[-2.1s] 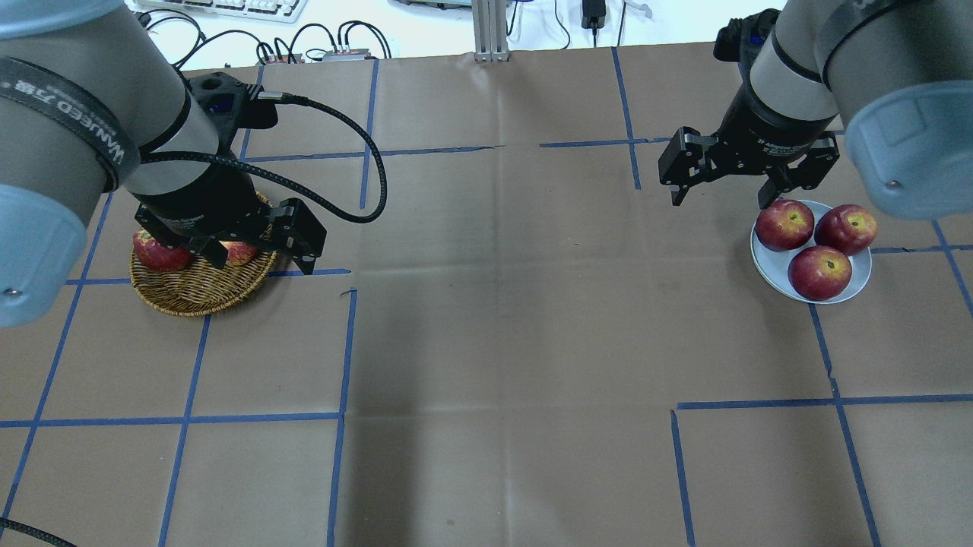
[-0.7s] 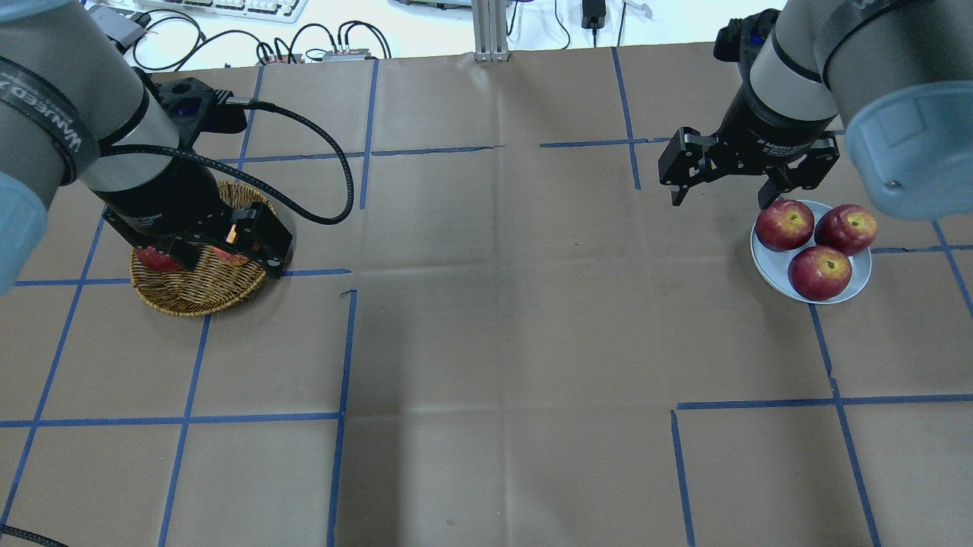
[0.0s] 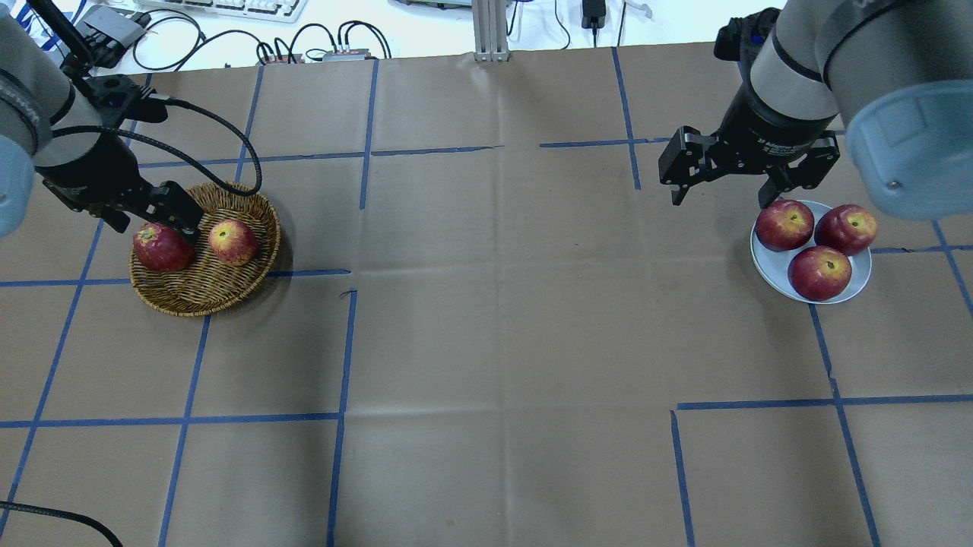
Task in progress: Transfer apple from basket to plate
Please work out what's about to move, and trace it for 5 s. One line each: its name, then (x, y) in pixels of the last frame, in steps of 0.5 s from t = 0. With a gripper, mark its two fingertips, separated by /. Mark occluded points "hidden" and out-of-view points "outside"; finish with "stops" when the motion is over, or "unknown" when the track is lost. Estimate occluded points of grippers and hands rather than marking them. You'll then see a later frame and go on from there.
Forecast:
red-yellow apple: (233, 242) (233, 242) (233, 242) (233, 242) (232, 242) (231, 241) (246, 230) (312, 214) (413, 223) (478, 239) (500, 251)
robot's left gripper: (130, 228)/(195, 239) (163, 227)/(220, 232) (179, 241)/(232, 240) (197, 238)/(247, 237) (206, 238)/(252, 237) (215, 242)/(254, 241) (230, 230)/(260, 228) (287, 213)/(319, 209) (398, 223)/(432, 217) (469, 242)/(501, 236) (482, 250)/(514, 245)

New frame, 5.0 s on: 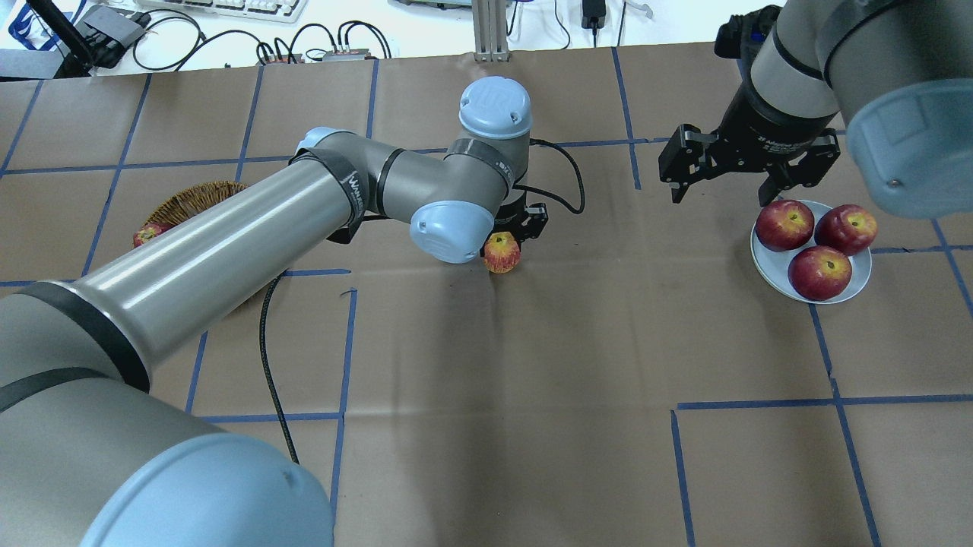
robot's left gripper: (482, 250)/(514, 245) (481, 253)/(516, 248) (470, 238)/(523, 231) (419, 208)/(484, 202) (314, 200)/(393, 203) (248, 207)/(332, 214) (228, 217)/(308, 228) stops
robot's right gripper: (679, 195)/(759, 199) (679, 195)/(759, 199) (679, 195)/(759, 199) (676, 196)/(756, 199) (664, 191)/(742, 195) (600, 197)/(673, 201) (516, 210)/(579, 214) (487, 231)/(543, 232) (482, 244)/(535, 245) (481, 255)/(531, 255) (490, 247)/(523, 247)

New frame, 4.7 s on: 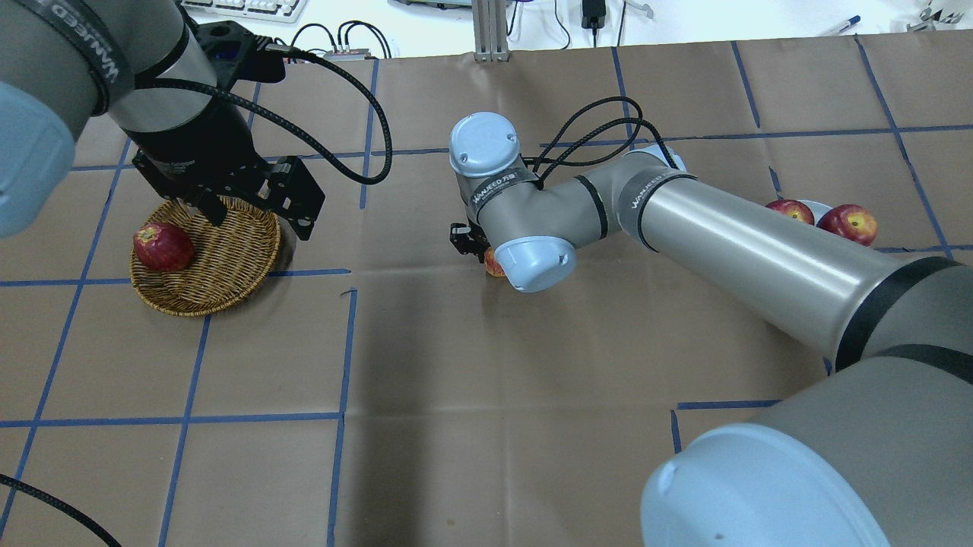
red-yellow apple: (503, 255) (518, 229) (594, 196) (734, 180) (835, 192) (863, 204) (851, 213) (840, 222) stops
robot's left gripper: (227, 221)/(305, 233) (224, 216)/(303, 228) (223, 215)/(302, 227) (215, 214)/(294, 225) (211, 217)/(290, 227) stops
robot's right gripper: (483, 255)/(528, 255) (495, 233)/(526, 234) (570, 194)/(606, 196) (710, 181)/(751, 179) (837, 192)/(877, 188) (837, 209)/(873, 205) (824, 221)/(859, 217) (816, 224)/(865, 219) (824, 197)/(886, 189) (793, 161)/(864, 155) (702, 176)/(780, 174)

